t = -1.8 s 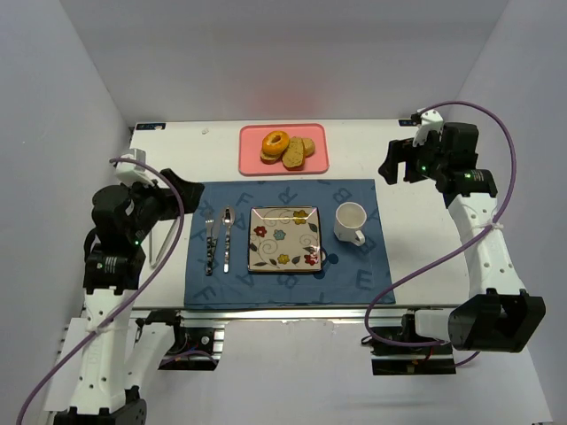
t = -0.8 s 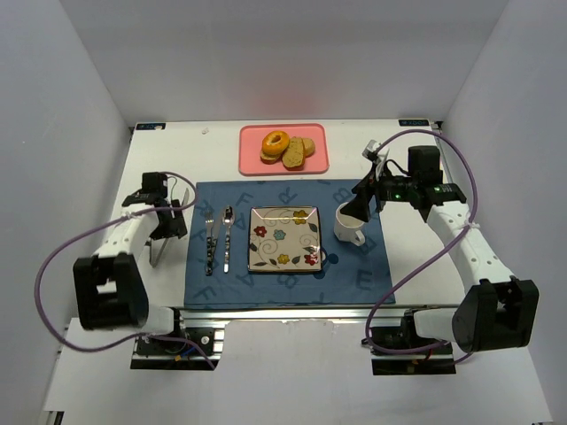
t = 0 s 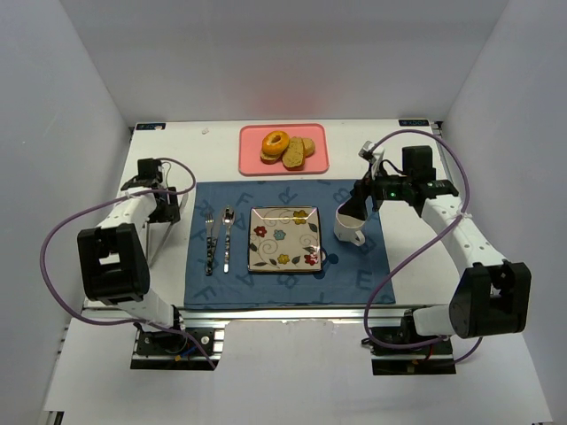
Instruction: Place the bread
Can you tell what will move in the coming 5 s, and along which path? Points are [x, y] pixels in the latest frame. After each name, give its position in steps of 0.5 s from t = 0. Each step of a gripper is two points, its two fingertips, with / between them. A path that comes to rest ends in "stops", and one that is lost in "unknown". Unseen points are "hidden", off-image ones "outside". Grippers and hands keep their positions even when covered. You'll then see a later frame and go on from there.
metal tongs: [161, 225] [161, 225] [161, 225] [162, 223] [161, 212] [164, 195] [190, 175] [215, 161] [235, 152] [251, 148] [249, 147]
robot's left gripper: [145, 226]/[169, 223] [144, 228]/[170, 229] [144, 233]/[171, 234] [149, 236]/[172, 236] [161, 231]/[162, 231] [168, 204]/[173, 201] [183, 188]/[191, 184] [208, 170]/[219, 167] [245, 151]/[256, 150] [245, 157]/[256, 155] [245, 161]/[255, 158]

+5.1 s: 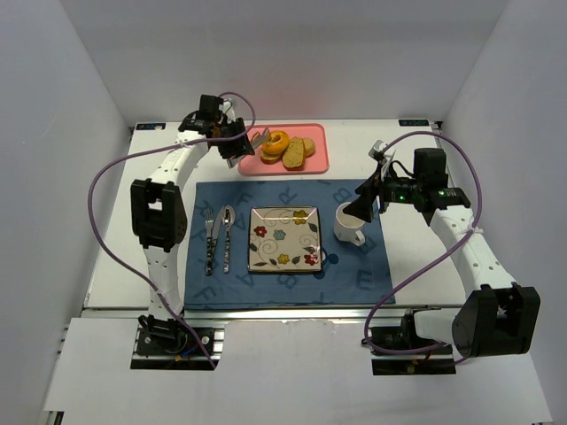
metal tongs: [249, 147] [246, 144] [247, 148] [247, 154] [243, 157] [243, 195] [245, 230] [247, 218] [264, 166] [266, 154] [267, 162]
orange bagel: [276, 143] [276, 143] [276, 143] [276, 143] [278, 140] [286, 182] [290, 225] [287, 233] stops
robot's left gripper: [244, 156]/[254, 153] [241, 153]/[251, 149] [241, 157]/[252, 154] [246, 163]/[251, 161] [245, 152]/[250, 151] [242, 210]/[246, 209] [243, 244]/[249, 244] [241, 224]/[252, 224] [260, 166]/[272, 166] [254, 159]/[265, 158] [262, 170]/[271, 169]

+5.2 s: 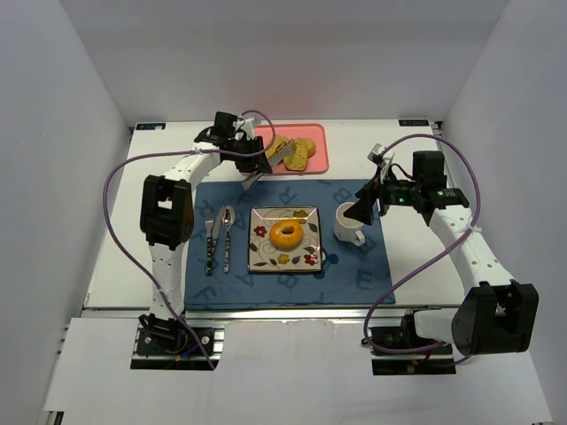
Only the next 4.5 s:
metal tongs: [268, 164] [269, 163] [260, 184] [246, 232] [232, 230] [203, 203] [163, 210] [164, 214] [167, 216] [167, 217]
large bread slice: [296, 154] [304, 153] [304, 171] [291, 221] [286, 228] stops
robot's left gripper: [264, 172]/[272, 171] [269, 170]/[273, 169] [258, 192]/[262, 192] [246, 240]/[249, 239] [236, 240]/[247, 239] [205, 208]/[209, 207] [163, 222]/[167, 222] [154, 224]/[172, 224] [137, 215]/[164, 209] [158, 192]/[181, 182]
robot's right gripper: [343, 212]/[355, 195] [343, 212]/[355, 195] [343, 214]/[355, 198] [343, 215]/[355, 198] [343, 215]/[355, 198] [343, 217]/[355, 200] [344, 218]/[355, 201] [346, 218]/[357, 200] [346, 217]/[358, 201] [355, 182]/[376, 175]

